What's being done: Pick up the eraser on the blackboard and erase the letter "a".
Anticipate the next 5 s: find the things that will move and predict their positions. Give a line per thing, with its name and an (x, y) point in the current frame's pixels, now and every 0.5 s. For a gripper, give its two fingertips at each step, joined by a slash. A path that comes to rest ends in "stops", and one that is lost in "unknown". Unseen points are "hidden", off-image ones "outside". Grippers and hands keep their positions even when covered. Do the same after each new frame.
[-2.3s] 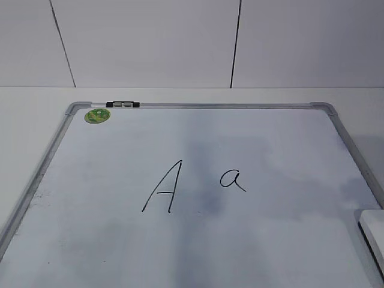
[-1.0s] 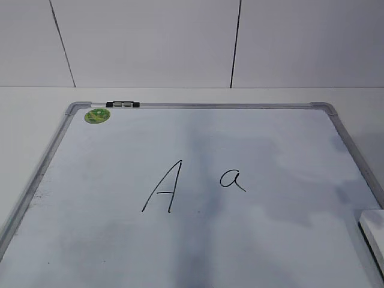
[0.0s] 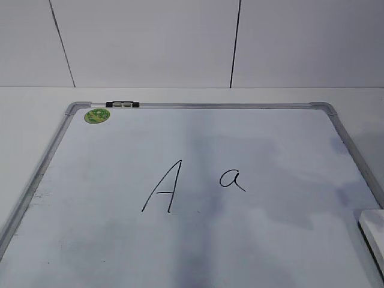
right gripper: outside outside outside (383, 252)/(383, 248) (383, 254)/(383, 251) (383, 256)/(383, 253) (378, 257)/(383, 254) (372, 259)/(383, 256) (369, 259)/(383, 256) (372, 259)/(383, 256) (373, 259)/(383, 256)

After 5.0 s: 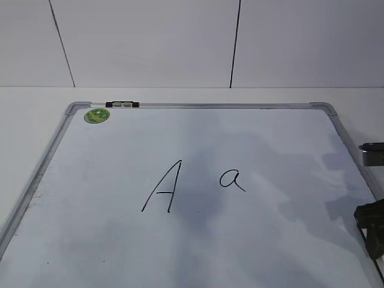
white eraser: (383, 250) (383, 250) (383, 250) (383, 250) (383, 239) (383, 232) (383, 232) (381, 230) (379, 228) (380, 231) (380, 232)
left gripper: outside outside outside outside outside outside outside outside outside (14, 155)/(0, 157) (31, 173)/(15, 175)
right gripper: (373, 259)/(383, 256) (373, 259)/(383, 256) (372, 259)/(383, 256) (371, 259)/(383, 255) (364, 241)/(383, 237) (360, 232)/(383, 228) (359, 232)/(383, 228) (356, 229)/(383, 225) (354, 225)/(383, 222) (355, 229)/(383, 225) (355, 230)/(383, 226)

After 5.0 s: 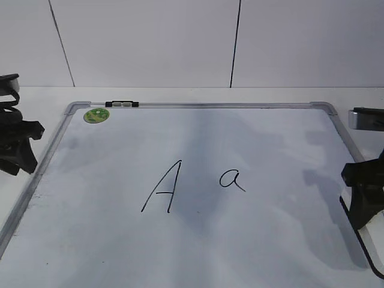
white eraser: (380, 232) (378, 232) (378, 232) (378, 232) (378, 232) (363, 216) (328, 182) (279, 179) (259, 174) (259, 177) (252, 181)
left gripper: (31, 173)/(15, 175) (33, 173)/(17, 174) (36, 180)/(19, 182) (37, 185)/(21, 187) (37, 185)/(24, 186) (35, 185)/(28, 185) stops
right gripper: (355, 230)/(383, 226) (353, 229)/(383, 226) (353, 229)/(383, 226) (353, 229)/(383, 226) (353, 229)/(383, 226) (338, 215)/(374, 209) (302, 181)/(350, 172) (257, 180)/(298, 166) (239, 176)/(277, 163) (238, 178)/(276, 166) (231, 184)/(268, 169)

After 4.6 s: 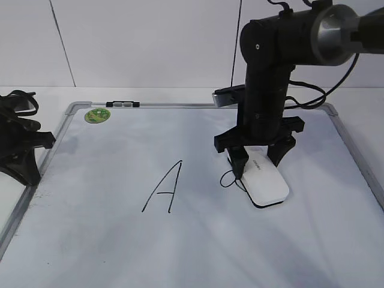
white eraser: (259, 177) (250, 182) (242, 188) (237, 190) (246, 182) (256, 174) (277, 109) (323, 56) (382, 80) (383, 112) (382, 143)
right gripper: (238, 179)/(276, 166) (229, 185)/(266, 170) (220, 191)/(256, 173) (215, 194)/(251, 175) (225, 184)/(263, 171) (237, 177)/(276, 165) (253, 108)/(299, 98) (295, 56)/(350, 46) (355, 79)/(383, 73) (361, 111)/(383, 107) (364, 142)/(383, 139)

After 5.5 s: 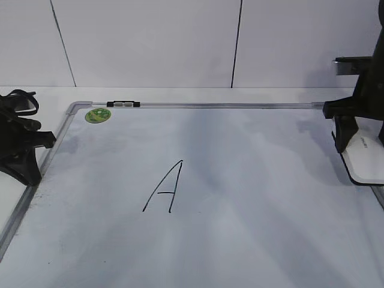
white eraser: (363, 155) (355, 168) stops
left gripper: (37, 185)/(28, 185) (37, 185)/(28, 185) (37, 185)/(28, 185) (37, 185)/(28, 185) (37, 184)/(28, 184) (37, 184)/(28, 184) (37, 177)/(23, 178) (37, 168)/(15, 170) outside outside outside
right gripper: (340, 153)/(383, 148) (333, 167)/(377, 163) (334, 167)/(377, 163) (334, 168)/(377, 164) (333, 168)/(376, 166) (330, 157)/(374, 156) (327, 124)/(371, 126) (328, 118)/(372, 120) outside outside outside

